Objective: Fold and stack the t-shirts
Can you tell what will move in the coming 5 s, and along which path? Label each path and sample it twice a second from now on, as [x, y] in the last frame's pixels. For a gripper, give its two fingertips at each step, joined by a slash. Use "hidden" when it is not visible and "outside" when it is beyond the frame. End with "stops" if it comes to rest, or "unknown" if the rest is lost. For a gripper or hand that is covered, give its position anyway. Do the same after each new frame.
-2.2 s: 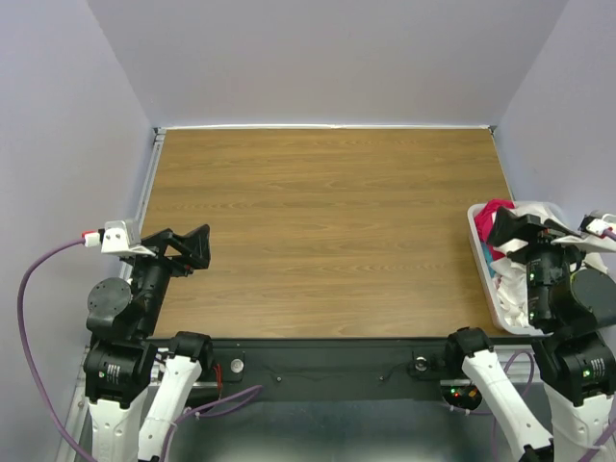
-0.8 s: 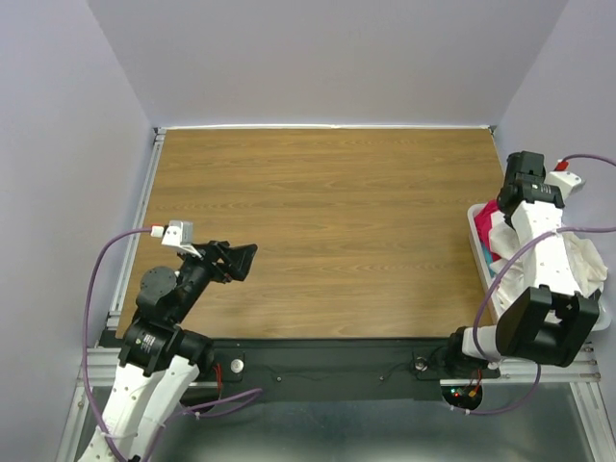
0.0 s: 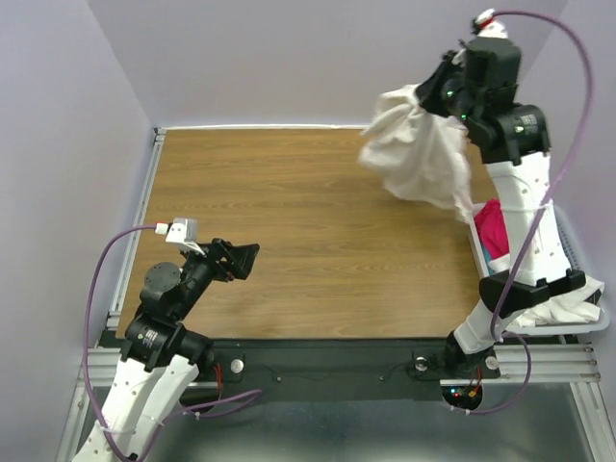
plain white t-shirt: [422, 151] [312, 191] [295, 221] [295, 221] [295, 221] [298, 216] [304, 213] [318, 220] stops
robot's left gripper: [232, 242]/[258, 244] [233, 243]/[258, 243] [237, 251]/[263, 242] [226, 253]/[249, 239] [248, 237]/[248, 237] [215, 183]/[215, 183] [190, 175]/[190, 175] [212, 177]/[230, 171] [261, 220]/[281, 215] [276, 214]/[290, 210] [272, 207]/[288, 202]
robot's right gripper: [419, 87]/[419, 87] [374, 161]/[399, 169] [372, 231]/[389, 231] [324, 286]/[344, 277] [331, 271]/[331, 271] [409, 201]/[409, 201] [430, 190]/[430, 190] [431, 200]/[450, 203] [412, 202]/[431, 206] [397, 210]/[416, 213] [397, 213]/[415, 216]

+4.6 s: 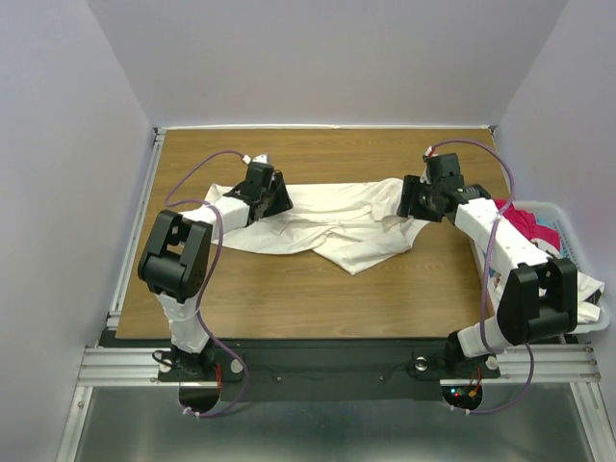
robot's left gripper: [279, 208]/[292, 204] [266, 213]/[283, 207] [268, 228]/[285, 221] [281, 223]/[284, 222] [267, 211]/[267, 211] [222, 212]/[222, 212] [271, 199]/[281, 201] [230, 206]/[251, 199] [244, 215]/[259, 205] [246, 220]/[257, 209] [247, 214]/[255, 207]
robot's right gripper: [397, 213]/[416, 216] [396, 213]/[414, 217] [379, 211]/[394, 218] [385, 219]/[385, 219] [406, 202]/[406, 202] [410, 197]/[410, 197] [405, 205]/[405, 205] [404, 206]/[404, 206] stops

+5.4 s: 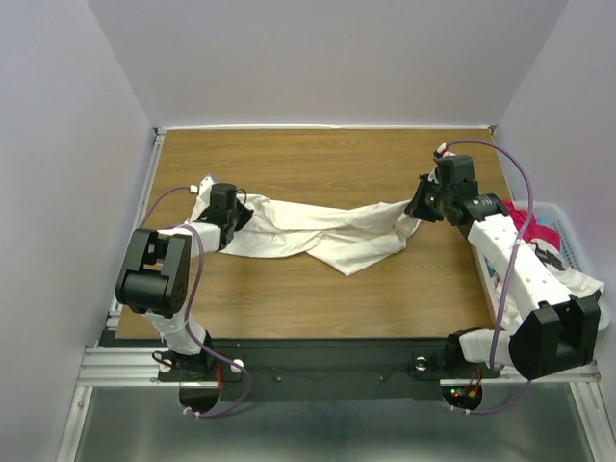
plain white t-shirt: [312, 229] [294, 199] [275, 120] [306, 142] [331, 190] [311, 238] [318, 230] [318, 229] [318, 233] [319, 240] [319, 240]
robot's left gripper: [248, 211]/[248, 211] [173, 127]/[173, 127] [113, 17]/[113, 17] [98, 35]/[98, 35] [126, 53]/[126, 53] [202, 165]/[202, 165] [206, 164]/[206, 164] [207, 161]/[207, 161] [204, 174]/[204, 174] [212, 212]/[212, 212] [209, 211]/[212, 208]
robot's right gripper: [405, 210]/[405, 210] [420, 160]/[420, 160] [459, 50]/[459, 50] [580, 37]/[580, 37] [529, 23]/[529, 23] [409, 128]/[409, 128] [403, 149]/[403, 149] [394, 147]/[394, 147] [402, 163]/[402, 163] [400, 203]/[400, 203] [398, 205]/[404, 209]

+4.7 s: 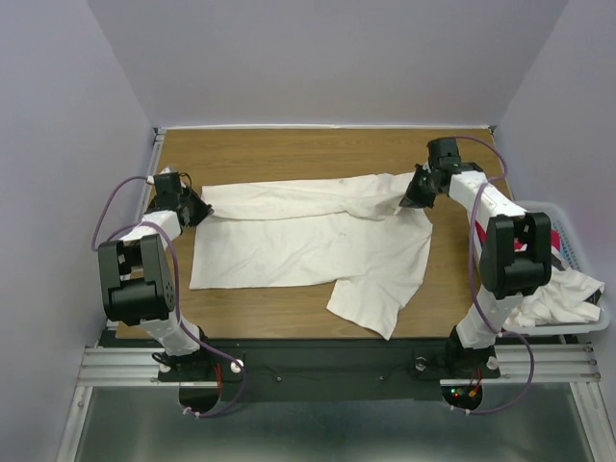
robot's left gripper: [211, 210]/[211, 210] [201, 214]/[214, 202] [196, 207]/[211, 194] [204, 221]/[219, 209] [208, 218]/[221, 208] [211, 217]/[222, 208] [211, 217]/[223, 208] [212, 219]/[223, 210] stops
robot's right gripper: [400, 204]/[400, 204] [396, 207]/[410, 214] [405, 190]/[422, 198] [401, 207]/[416, 216] [398, 199]/[409, 206] [392, 208]/[392, 208] [396, 220]/[402, 227] [416, 195]/[421, 199] [410, 197]/[416, 200] stops

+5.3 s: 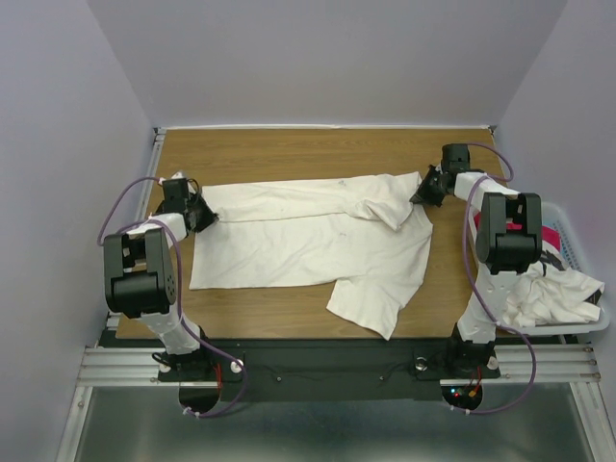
robot's left gripper: [217, 217]/[217, 217] [208, 167]/[208, 167] [210, 157]/[210, 157] [212, 168]/[212, 168] [213, 171]/[213, 171] [215, 171]/[215, 171] [215, 170]/[215, 170] [215, 170]/[215, 170] [215, 170]/[215, 170] [215, 170]/[215, 170] [217, 181]/[217, 181]
robot's right gripper: [411, 200]/[411, 200] [420, 173]/[420, 173] [420, 158]/[420, 158] [418, 167]/[418, 167] [420, 168]/[420, 168] [415, 184]/[424, 191] [397, 200]/[405, 206] [399, 204]/[406, 210] [402, 199]/[402, 199] [410, 182]/[410, 182] [413, 185]/[413, 185]

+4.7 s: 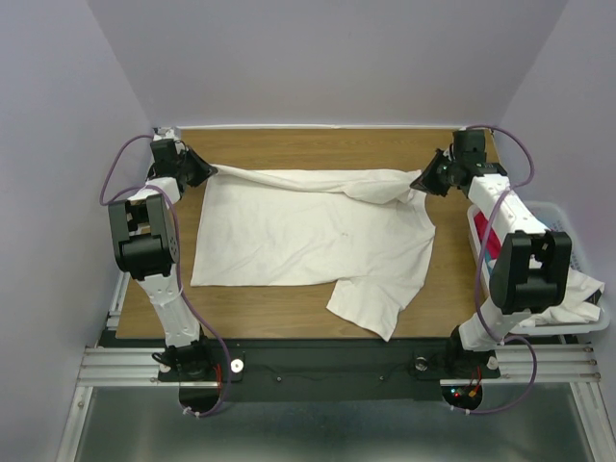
robot's left gripper: [215, 170]/[215, 170] [216, 183]/[216, 183] [211, 183]/[211, 183] [199, 189]/[215, 178] [203, 195]/[216, 186] [211, 191]/[215, 189] [211, 190]/[211, 190] stops
robot's right gripper: [411, 185]/[411, 185] [415, 179]/[415, 179] [409, 212]/[409, 213] [407, 204]/[416, 210] [406, 202]/[416, 207] [404, 204]/[414, 210] [404, 208]/[412, 213] [397, 212]/[408, 219] [372, 216]/[383, 224] [372, 205]/[381, 213] [377, 211]/[377, 211]

